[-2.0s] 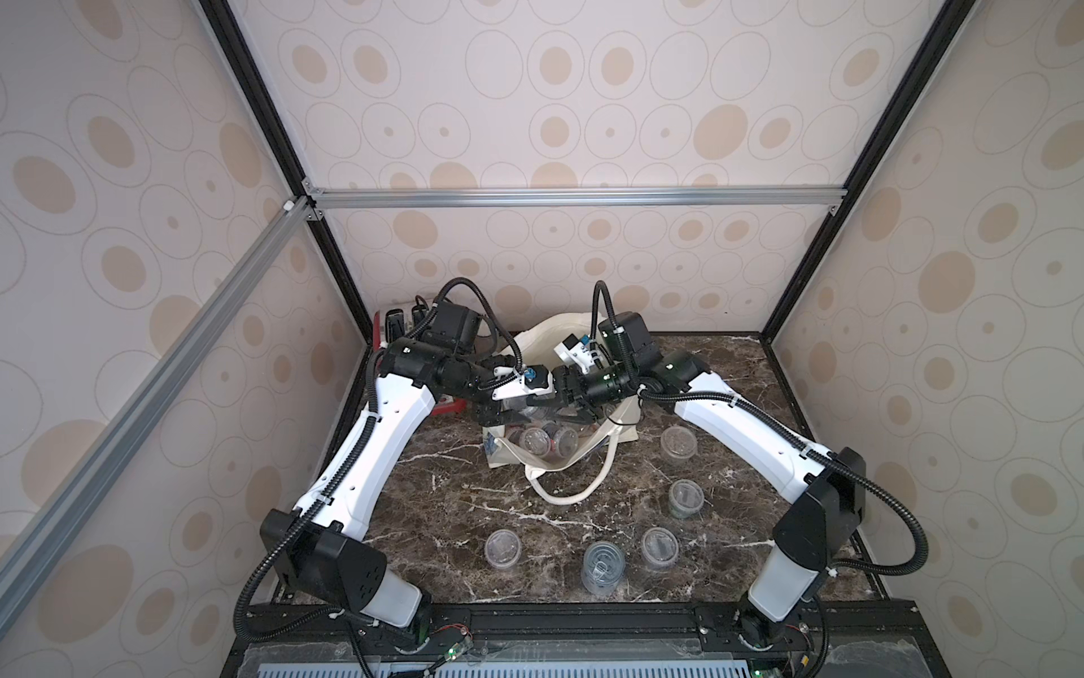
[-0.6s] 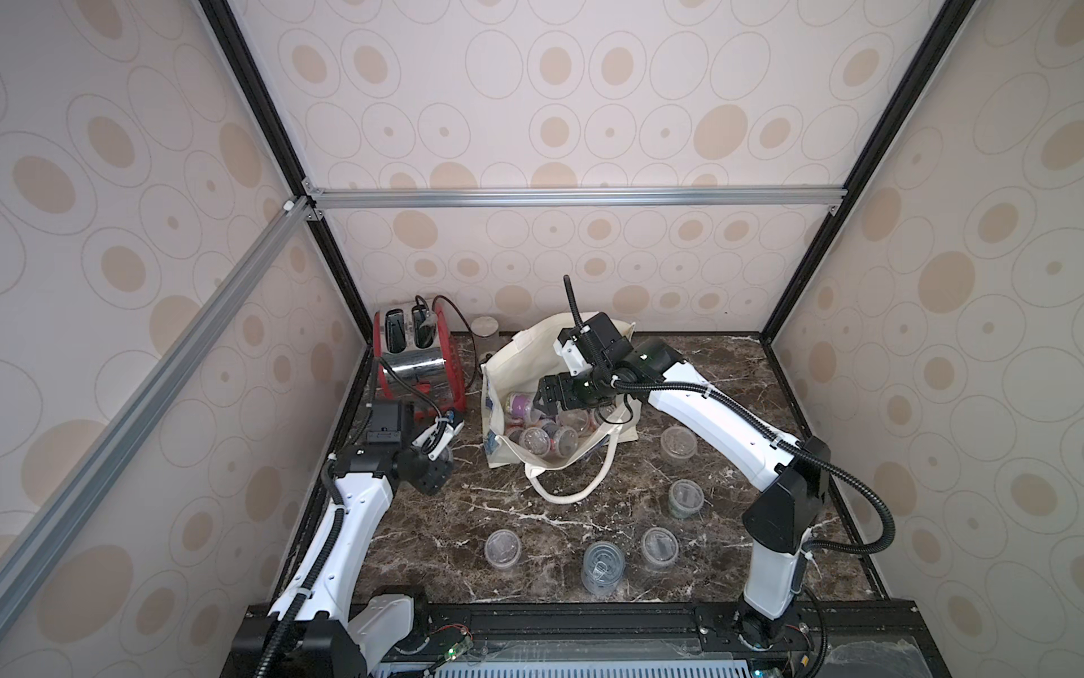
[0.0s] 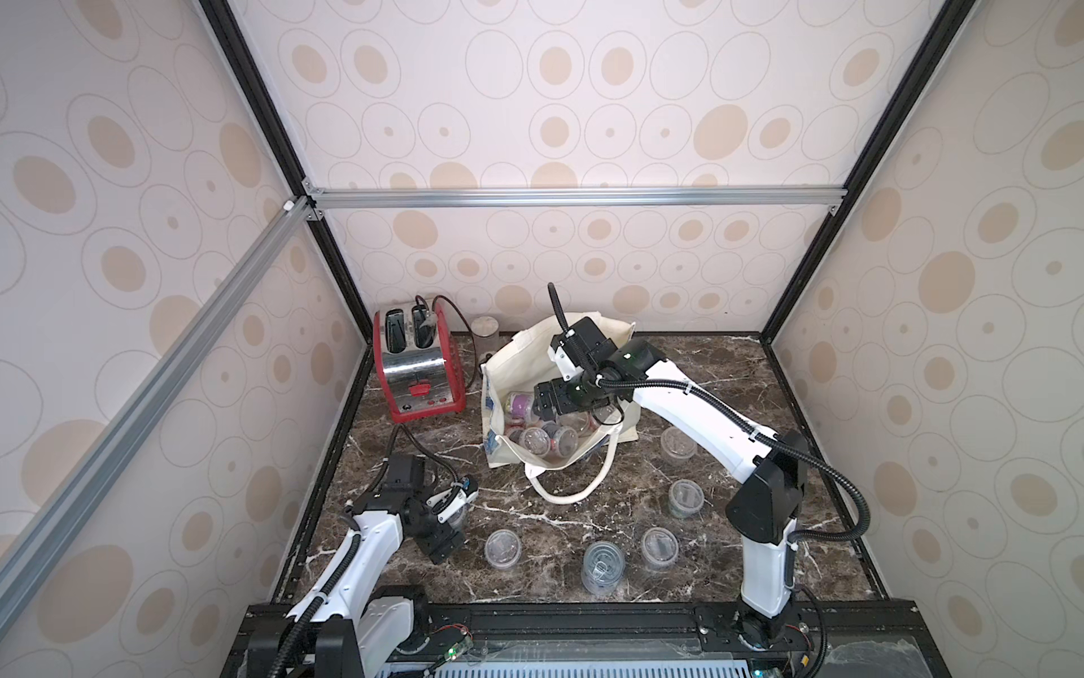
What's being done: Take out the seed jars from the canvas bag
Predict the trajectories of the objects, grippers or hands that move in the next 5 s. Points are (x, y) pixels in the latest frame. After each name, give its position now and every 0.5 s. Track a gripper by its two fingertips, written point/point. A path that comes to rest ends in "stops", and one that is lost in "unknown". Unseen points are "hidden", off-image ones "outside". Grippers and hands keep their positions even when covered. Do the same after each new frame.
cream canvas bag: (557, 397) (557, 397) (562, 404) (564, 418) (558, 426) (555, 421) (554, 419) (554, 419) (545, 400) stops
seed jar with purple label: (523, 407) (523, 407) (522, 412) (521, 425) (517, 434) (512, 432) (510, 432) (512, 431) (534, 410) (637, 380) (706, 431)
robot's left gripper: (435, 510)/(459, 545) (446, 419)/(470, 462) (490, 380)/(518, 409) (489, 424)/(511, 461) (488, 426)/(507, 466) (486, 426)/(503, 468) (486, 424)/(503, 467) (484, 421)/(501, 464) (476, 382)/(499, 423) (453, 359)/(484, 394) (438, 370)/(473, 398)
robot's right gripper: (535, 411)/(575, 402) (535, 406)/(571, 404) (520, 450)/(557, 445) (526, 442)/(565, 437) (514, 435)/(549, 419) (503, 436)/(529, 408) (498, 436)/(512, 412) (504, 440)/(516, 417) (530, 423)/(545, 402) (630, 394)/(655, 380) (702, 439)/(734, 436)

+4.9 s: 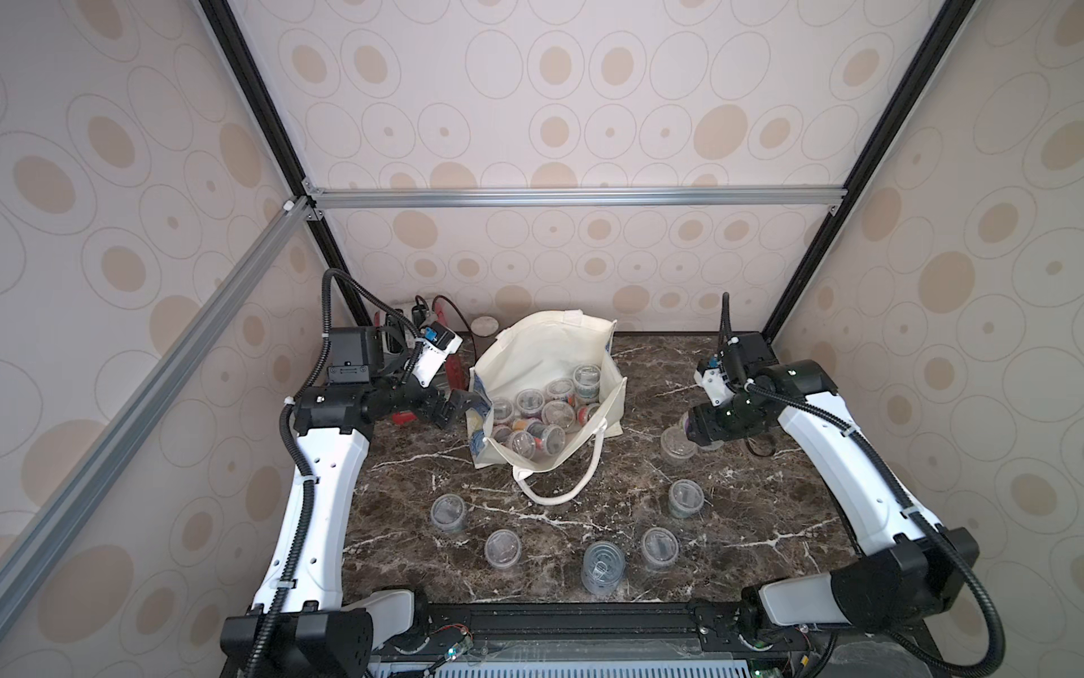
cream canvas bag: (545, 395) (545, 395) (545, 395) (545, 395) (546, 398) (547, 411) stops
seed jar with purple label: (698, 422) (739, 464) (727, 478) (727, 478) (727, 478) hidden hidden (727, 478) stops
robot's left gripper: (441, 367)/(475, 397) (430, 372)/(467, 396) (436, 381)/(469, 409) (455, 398)/(481, 433) (471, 403)/(495, 434) (482, 440)/(493, 459) (482, 460)/(485, 466) stops
robot's right gripper: (690, 436)/(720, 431) (722, 469)/(753, 463) (708, 477)/(745, 470) (655, 414)/(688, 403) (530, 421)/(559, 407) (506, 446)/(544, 435) (505, 453)/(542, 440) (503, 455)/(530, 432) (494, 453)/(520, 432) (497, 461)/(524, 439) (500, 460)/(527, 444)

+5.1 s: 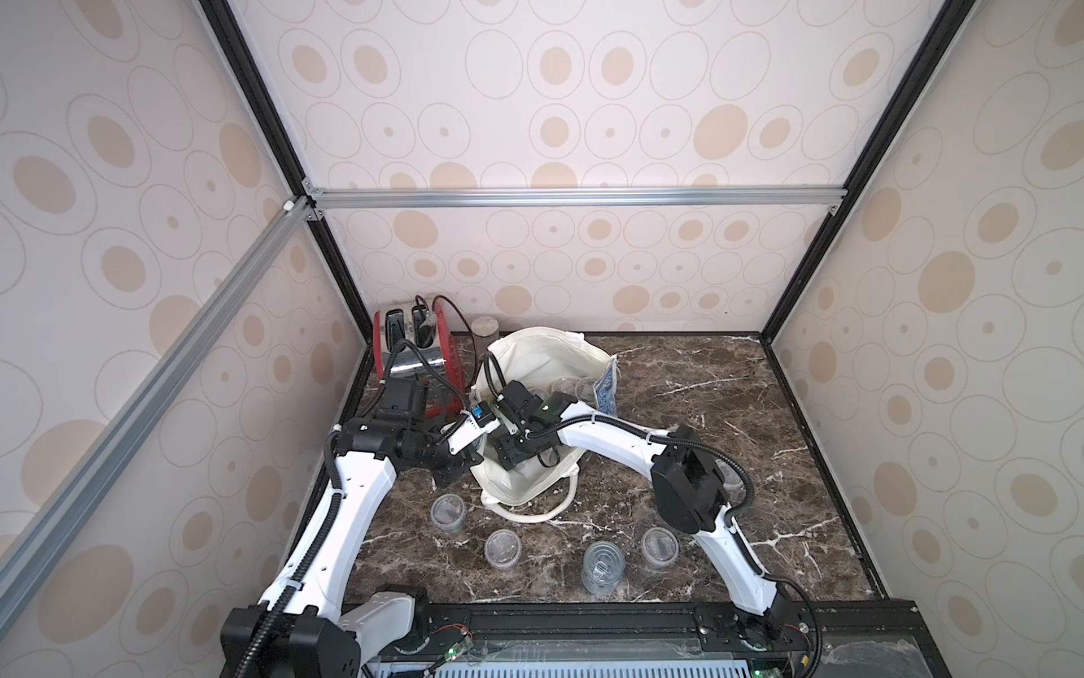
cream canvas bag: (540, 415) (542, 415) (542, 415) (542, 408) (542, 401) (542, 393) stops
seed jar with orange label: hidden hidden hidden hidden hidden (517, 420) (561, 438) (605, 455) (639, 470) hidden hidden
robot's left gripper: (479, 457)/(480, 460) (479, 457)/(481, 460) (479, 456)/(480, 458) (479, 456)/(481, 458) (479, 455)/(480, 458) (464, 385)/(486, 432) (497, 352)/(509, 405) (496, 361)/(510, 408) (476, 384)/(497, 427) (472, 390)/(493, 432) (468, 400)/(491, 440)
robot's right gripper: (501, 460)/(528, 447) (503, 458)/(529, 449) (502, 464)/(531, 455) (501, 463)/(529, 459) (504, 454)/(530, 451) (506, 426)/(533, 425) (529, 405)/(554, 403) (628, 433)/(658, 428) (620, 469)/(648, 464) (624, 482)/(656, 478) (634, 473)/(672, 470)

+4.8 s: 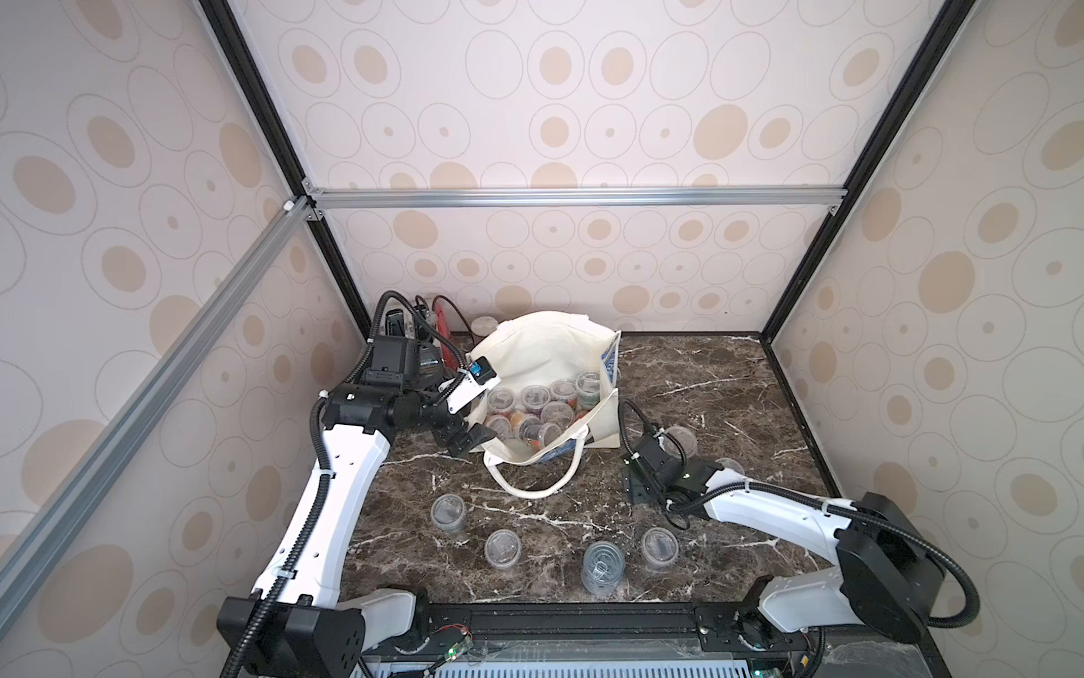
cream canvas bag: (544, 392) (544, 392) (543, 392) (541, 403) (544, 417) (547, 419) (546, 420) (544, 416) (542, 409) (541, 403) (543, 396)
seed jar with red label: (550, 434) (550, 434) (550, 434) (547, 441) hidden hidden hidden hidden hidden (539, 420) (622, 378)
robot's left gripper: (470, 392)/(492, 433) (466, 408)/(489, 447) (465, 395)/(494, 427) (466, 422)/(493, 451) (482, 445)/(501, 474) (485, 450)/(503, 479) (486, 451)/(503, 481) (487, 452)/(503, 483) (487, 454)/(503, 486) (480, 432)/(502, 467) (463, 387)/(493, 422)
robot's right gripper: (631, 479)/(668, 476) (632, 450)/(671, 444) (557, 396)/(587, 377) (542, 433)/(575, 419) (527, 449)/(564, 439) (532, 449)/(569, 438) (521, 469)/(550, 452) (514, 469)/(541, 448) (520, 461)/(546, 450) (527, 432)/(554, 424) (598, 376)/(627, 375)

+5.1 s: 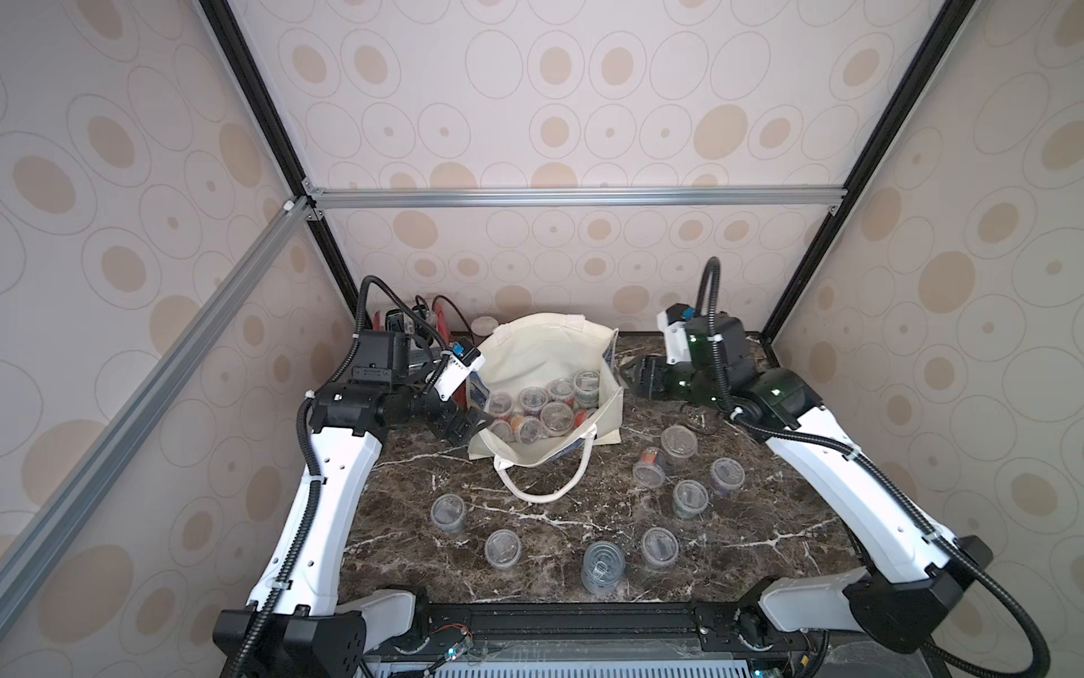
cream canvas bag: (544, 395) (544, 395) (544, 395) (544, 395) (544, 395) (544, 399) (544, 396) (544, 395) (557, 410) stops
seed jar with red label: (635, 371) (728, 432) (722, 434) (714, 447) (700, 459) (692, 462) stops
robot's left gripper: (458, 385)/(489, 418) (431, 386)/(469, 405) (426, 396)/(466, 416) (422, 393)/(462, 413) (422, 392)/(462, 412) (440, 402)/(474, 426) (448, 411)/(480, 437) (452, 385)/(485, 405) (483, 418)/(504, 441) (494, 439)/(507, 457) (502, 452)/(502, 453)
robot's right gripper: (622, 371)/(651, 373) (712, 419)/(740, 434) (702, 430)/(731, 432) (698, 455)/(726, 450) (684, 471)/(712, 462) (679, 453)/(716, 446) (610, 404)/(638, 392) (528, 392)/(562, 381) (573, 407)/(616, 394) (573, 405)/(615, 397) (572, 391)/(609, 374)

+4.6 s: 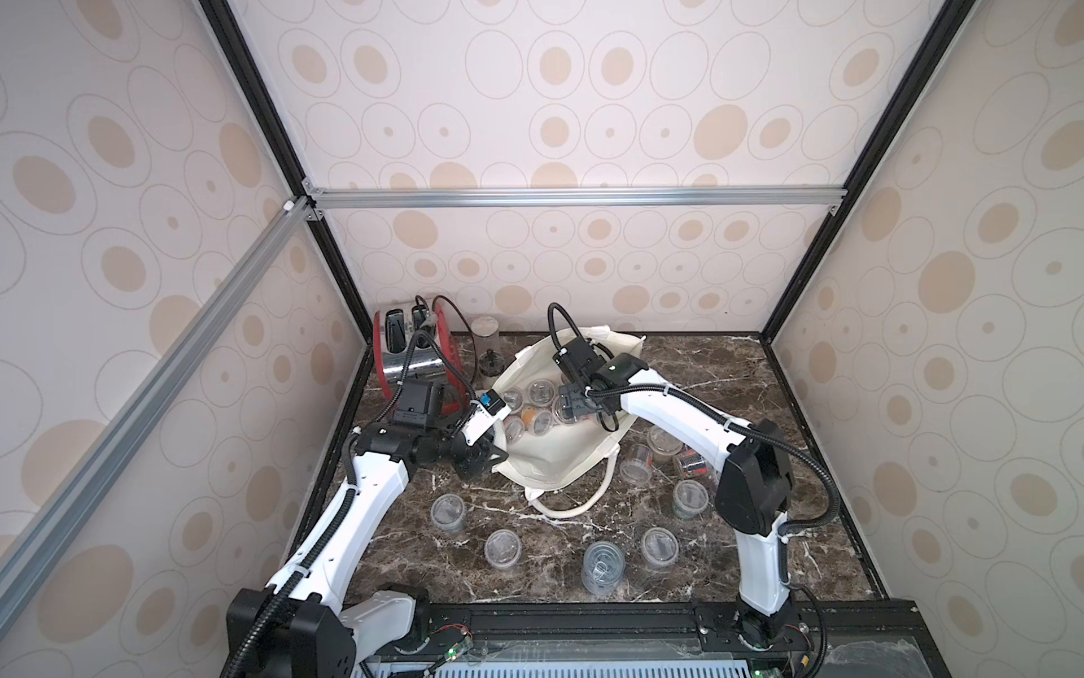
robot's right gripper: (572, 403)/(614, 395) (573, 389)/(610, 371) (568, 390)/(602, 373) (531, 413)/(556, 398) (556, 390)/(592, 370) (550, 405)/(582, 384) (544, 416)/(574, 390) (559, 431)/(585, 402) (556, 435)/(581, 416) (557, 435)/(578, 421) (551, 429)/(571, 416)

